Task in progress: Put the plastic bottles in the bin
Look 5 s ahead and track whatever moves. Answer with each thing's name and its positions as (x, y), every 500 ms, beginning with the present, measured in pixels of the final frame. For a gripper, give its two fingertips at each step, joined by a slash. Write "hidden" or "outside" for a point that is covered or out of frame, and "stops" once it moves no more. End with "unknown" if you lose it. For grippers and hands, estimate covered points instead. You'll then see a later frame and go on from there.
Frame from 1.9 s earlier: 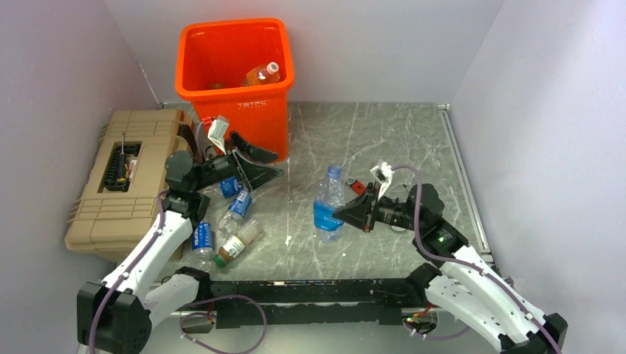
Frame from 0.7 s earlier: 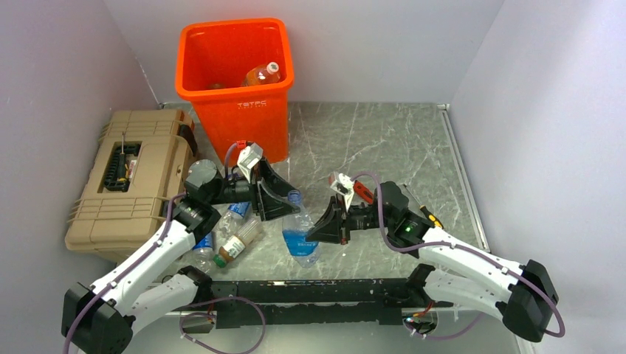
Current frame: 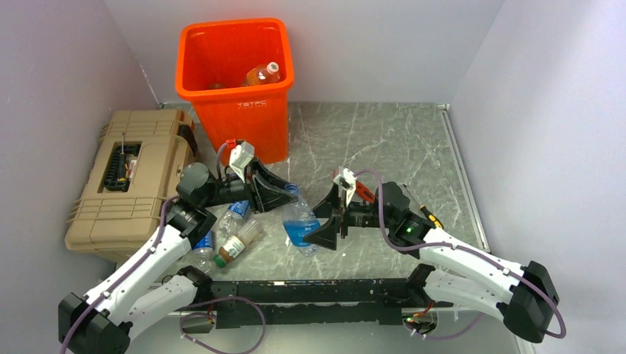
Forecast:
crushed clear bottle with light blue label: (299, 222) (293, 187) (253, 68) (244, 57) hidden hidden (245, 90) stops
robot's left gripper: (297, 189)/(298, 196) (278, 157)/(282, 164) (230, 47)/(242, 53) (232, 23)/(242, 26) (232, 48)/(242, 50) (230, 62)/(260, 71) (179, 64)/(220, 72) (202, 185)/(233, 185) (231, 210)/(258, 208) (229, 194)/(257, 197) (231, 206)/(254, 209)
robot's right gripper: (303, 238)/(306, 215) (306, 230)/(314, 207) (316, 232)/(326, 210) (321, 235)/(335, 217) (329, 229)/(348, 216) (334, 222)/(356, 212) (346, 206)/(371, 204) (329, 206)/(353, 200) (309, 213)/(330, 207) (310, 220)/(331, 214) (314, 220)/(334, 213)

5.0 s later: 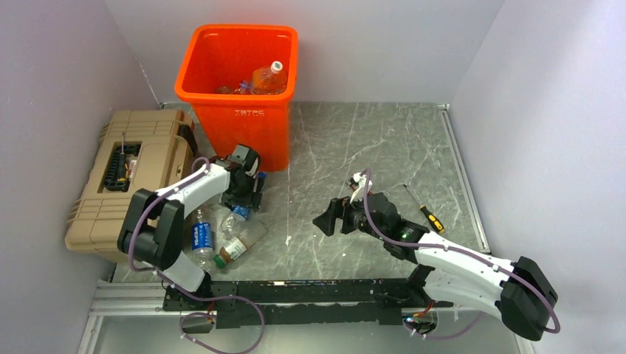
blue-label bottle with blue cap: (241, 208) (256, 205) (265, 194) (288, 197) (294, 197) (294, 196) (295, 180) (281, 97) (265, 58) (259, 87) (257, 93)
bottle with green cap: (241, 244) (245, 257) (245, 264) (245, 271) stops
robot's left gripper: (232, 208)/(254, 211) (251, 217)/(261, 219) (262, 191)/(272, 195) (293, 204)/(296, 214) (297, 204)/(299, 215) (297, 204)/(299, 215) (292, 194)/(299, 221) (246, 169)/(270, 193) (234, 164)/(262, 183) (226, 164)/(256, 179) (215, 164)/(247, 173)
robot's right gripper: (314, 220)/(334, 213) (317, 220)/(336, 213) (326, 204)/(347, 193) (322, 184)/(335, 164) (304, 180)/(314, 160) (295, 172)/(303, 159) (296, 167)/(300, 161) (321, 44)/(331, 36) (270, 19)/(279, 16) (247, 40)/(271, 32) (284, 52)/(311, 43)

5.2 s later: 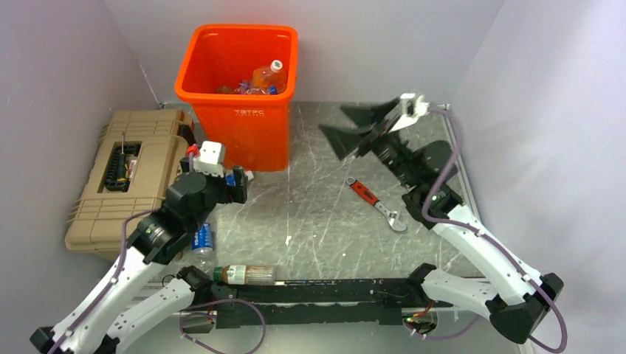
bottle with green cap: (245, 275) (245, 275) (245, 275) (245, 275) (258, 258) (284, 214) (295, 170) (285, 132) (280, 112) hidden (225, 90)
robot's left gripper: (215, 171)/(247, 177) (212, 188)/(244, 193) (204, 195)/(236, 197) (203, 194)/(235, 196) (203, 192)/(235, 194) (247, 155)/(272, 165) (289, 159)/(302, 168) (302, 159)/(309, 165) (239, 30)/(262, 37) (227, 48)/(260, 57) (181, 87)/(223, 93)
robot's right gripper: (318, 122)/(338, 106) (289, 249)/(301, 229) (272, 278)/(277, 249) (260, 287)/(261, 260) (270, 281)/(272, 265) (288, 228)/(299, 213) (294, 201)/(307, 189) (292, 202)/(313, 183) (321, 200)/(345, 182) (326, 206)/(352, 189) (302, 203)/(327, 191)

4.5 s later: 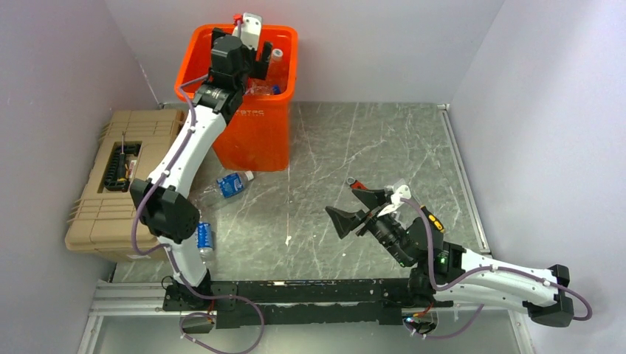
blue-label bottle with white cap: (223, 189) (223, 189) (223, 189) (223, 189) (223, 188) (222, 188) (221, 187) (238, 190) (280, 191) (311, 193) (320, 203)
blue-label bottle with blue cap: (202, 238) (202, 238) (202, 238) (202, 238) (202, 238) (202, 238) (202, 238) (211, 238) (227, 243) (233, 248) (233, 248)
robot's left gripper: (227, 48)/(259, 57) (182, 85)/(224, 91) (193, 168)/(228, 171) (191, 191)/(224, 191) (182, 197)/(214, 193) (181, 197)/(214, 193) (181, 197)/(212, 193) (180, 197)/(212, 193) (188, 192)/(219, 190) (251, 167)/(275, 186) (306, 178)/(308, 207)
robot's right gripper: (326, 206)/(352, 189) (303, 204)/(328, 191) (266, 178)/(285, 182) (254, 166)/(266, 179) (242, 167)/(250, 183) (244, 162)/(247, 177) (239, 169)/(242, 178) (250, 181)/(252, 187) (307, 186)/(312, 190) (338, 173)/(346, 172) (331, 192)/(337, 186)

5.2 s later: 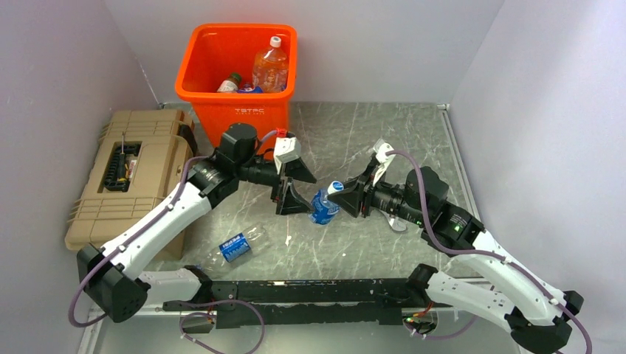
blue-label bottle with white cap: (324, 206) (319, 192) (298, 143) (257, 83) (206, 38) (228, 56) (239, 55) (225, 57) stops
blue-label bottle with blue cap: (233, 248) (233, 248) (233, 248) (233, 248) (233, 248) (233, 248) (233, 248) (233, 248) (233, 248) (233, 248) (244, 244)
robot's left gripper: (316, 182)/(315, 210) (331, 197)/(328, 216) (322, 171)/(326, 185) (249, 44)/(269, 57) (187, 8)/(207, 11) (204, 33)/(234, 34) (152, 37)/(193, 38) (166, 157)/(201, 155) (163, 185)/(196, 178) (158, 190)/(191, 182) (158, 190)/(191, 182)
robot's right gripper: (330, 194)/(335, 187) (328, 187)/(333, 180) (339, 190)/(358, 166) (352, 195)/(375, 177) (335, 203)/(357, 188) (320, 211)/(340, 197) (301, 224)/(320, 208) (269, 248)/(282, 222) (237, 256)/(236, 226) (240, 265)/(234, 238) (243, 251)/(240, 234)

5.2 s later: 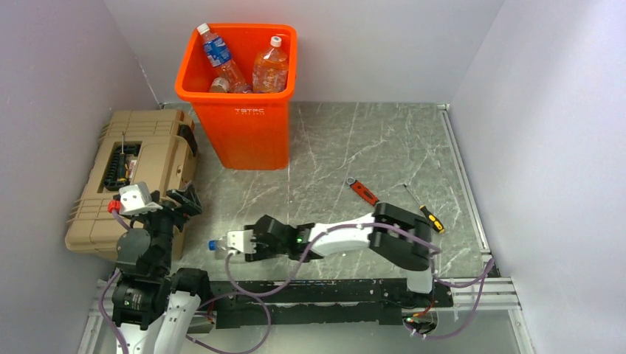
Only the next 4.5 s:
blue-label bottle with blue cap: (249, 242) (295, 210) (320, 200) (333, 201) (330, 204) (327, 206) (326, 205) (305, 155) (263, 86) (235, 47)
robot's left gripper: (158, 190)/(190, 181) (178, 174)/(205, 165) (267, 157)/(275, 165) (314, 174)/(321, 192) (332, 178)/(337, 201) (336, 186)/(338, 207) (335, 194)/(337, 207) (313, 138)/(323, 157) (250, 18)/(271, 29) (232, 21)/(250, 25)
robot's right gripper: (257, 247)/(257, 232) (291, 220)/(301, 208) (325, 217)/(333, 210) (324, 221)/(329, 211) (319, 227)/(322, 216) (319, 227)/(322, 216) (315, 231)/(320, 212) (327, 225)/(342, 203) (320, 232)/(340, 216) (324, 232)/(343, 215)

